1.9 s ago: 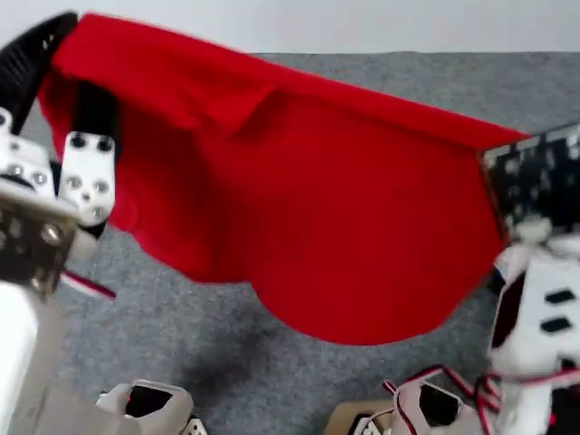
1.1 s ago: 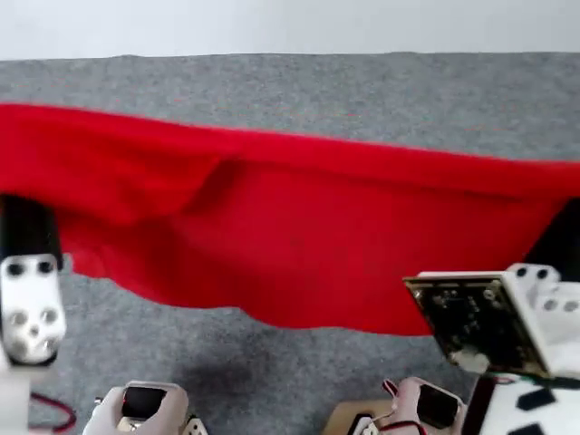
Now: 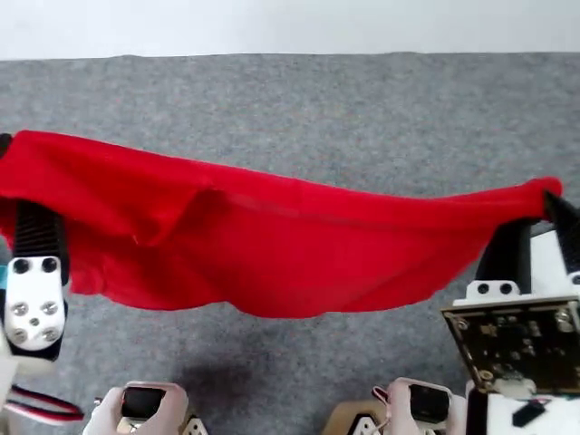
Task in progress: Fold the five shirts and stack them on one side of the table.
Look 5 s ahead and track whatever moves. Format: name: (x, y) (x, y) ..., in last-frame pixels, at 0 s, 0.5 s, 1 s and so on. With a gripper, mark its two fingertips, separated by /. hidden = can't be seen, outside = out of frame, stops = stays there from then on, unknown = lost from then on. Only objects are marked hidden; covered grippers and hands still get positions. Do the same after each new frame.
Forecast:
red T-shirt: (245, 234) (252, 238) (267, 240) (274, 216) (271, 198) (266, 180) (265, 208) (265, 225) (266, 234) (267, 239) (269, 243)
left gripper: (9, 137)/(29, 145) (56, 124)/(72, 131) (134, 103)/(143, 108) (179, 82)/(188, 85) (176, 76)/(185, 78) (171, 63)/(179, 66) (181, 129)/(189, 134) (179, 191)/(186, 195) (168, 232)/(176, 235) (155, 266)/(163, 268) (154, 286)/(163, 288)
right gripper: (531, 195)/(547, 191) (499, 190)/(512, 187) (439, 161)/(449, 159) (408, 121)/(417, 119) (388, 87)/(397, 84) (370, 60)/(379, 58) (372, 120)/(382, 117) (388, 177)/(397, 173) (397, 214)/(405, 210) (399, 241)/(407, 237) (399, 245)/(408, 238)

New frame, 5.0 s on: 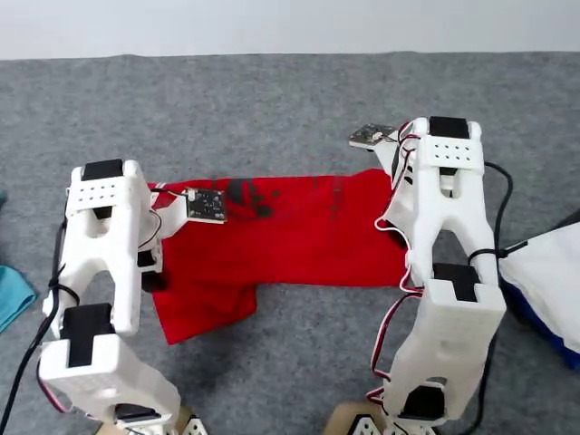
left gripper: (154, 286)/(163, 288) (152, 270)/(159, 279) (162, 259)/(165, 282) (159, 239)/(162, 260) (154, 226)/(157, 244) (150, 224)/(155, 238) (147, 222)/(153, 232) (143, 221)/(150, 229) (147, 230)/(153, 238) (183, 265)/(182, 278) (210, 303)/(202, 326)
right gripper: (399, 245)/(408, 238) (391, 217)/(406, 207) (384, 206)/(398, 196) (381, 203)/(395, 193) (375, 199)/(389, 189) (369, 195)/(383, 185) (363, 190)/(377, 180) (363, 180)/(377, 171) (375, 162)/(390, 154) (406, 145)/(422, 139) (455, 155)/(473, 153)

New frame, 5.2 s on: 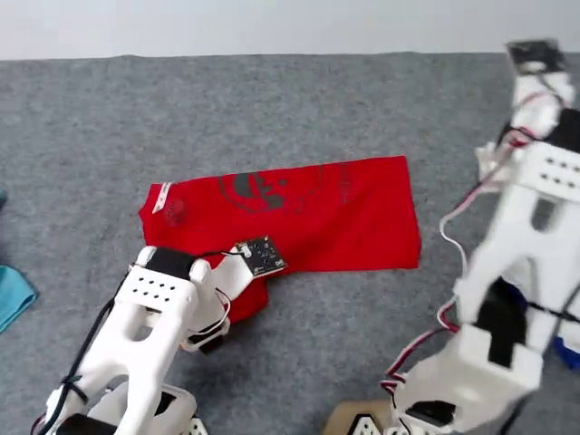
left gripper: (216, 320)/(206, 350) (216, 324)/(208, 355) (215, 323)/(210, 332) (210, 288)/(205, 296) (204, 254)/(200, 261) (205, 215)/(201, 222) (208, 197)/(204, 206) (207, 198)/(201, 211) (201, 217)/(195, 233) (187, 207)/(181, 225) (192, 205)/(185, 223)
right gripper: (486, 177)/(504, 177) (517, 207)/(535, 208) (517, 227)/(535, 228) (512, 235)/(530, 237) (507, 243)/(526, 245) (505, 248)/(523, 250) (499, 255)/(517, 257) (496, 259)/(514, 261) stops

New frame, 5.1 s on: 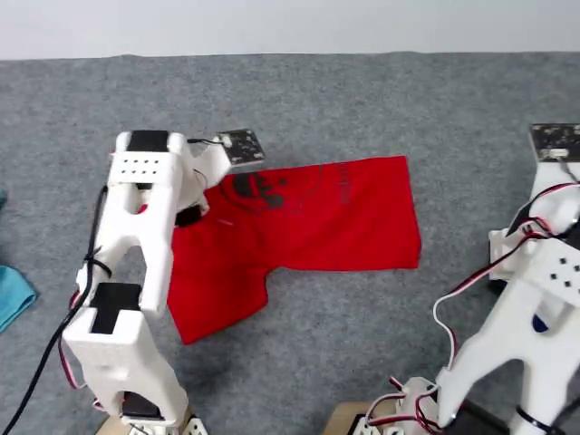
left gripper: (194, 205)/(188, 223) (196, 209)/(190, 225) (203, 195)/(197, 212) (235, 197)/(230, 213) (256, 196)/(250, 212) (255, 201)/(249, 218) (248, 206)/(243, 223) (245, 202)/(240, 218) (239, 204)/(233, 222) (218, 252)/(213, 276) (198, 299)/(192, 331)
right gripper: (496, 259)/(514, 261) (496, 259)/(514, 261) (496, 259)/(514, 261) (496, 259)/(514, 261) (496, 259)/(514, 261) (496, 259)/(514, 261) (496, 259)/(514, 261) (496, 259)/(514, 261) (495, 260)/(513, 262) (491, 265)/(509, 266) (488, 269)/(506, 271)

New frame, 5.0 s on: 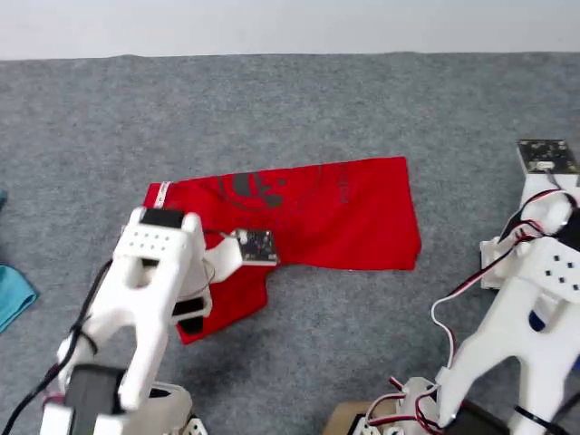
red T-shirt: (271, 231) (271, 231) (271, 231) (273, 227) (277, 223) (281, 218) (283, 215) stops
left gripper: (198, 299)/(192, 331) (202, 311)/(198, 340) (204, 316)/(201, 332) (204, 296)/(201, 304) (203, 262)/(200, 269) (203, 228)/(200, 235) (197, 205)/(193, 214) (188, 191)/(183, 202) (184, 182)/(177, 198) (202, 181)/(191, 200) (234, 192)/(223, 209)

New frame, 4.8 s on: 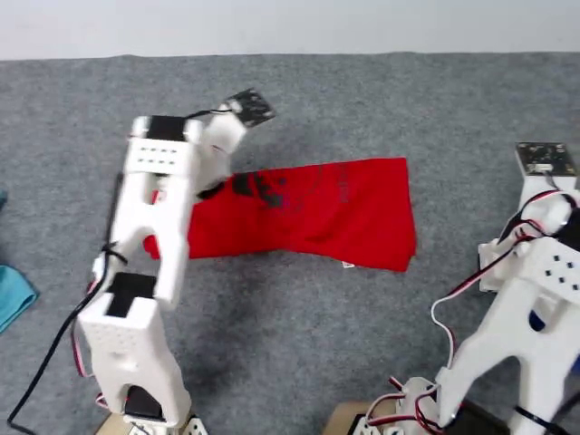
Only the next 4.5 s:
left gripper: (216, 179)/(205, 198) (261, 211)/(250, 227) (286, 236)/(275, 251) (292, 226)/(282, 241) (246, 210)/(244, 221) (167, 204)/(177, 208) (97, 209)/(112, 211) (65, 216)/(82, 217) stops
right gripper: (487, 271)/(505, 273) (487, 271)/(505, 273) (487, 271)/(505, 273) (487, 271)/(505, 273) (470, 262)/(488, 263) (441, 246)/(461, 247) (413, 230)/(435, 229) (397, 220)/(418, 218) (388, 214)/(404, 212) (378, 207)/(388, 206)

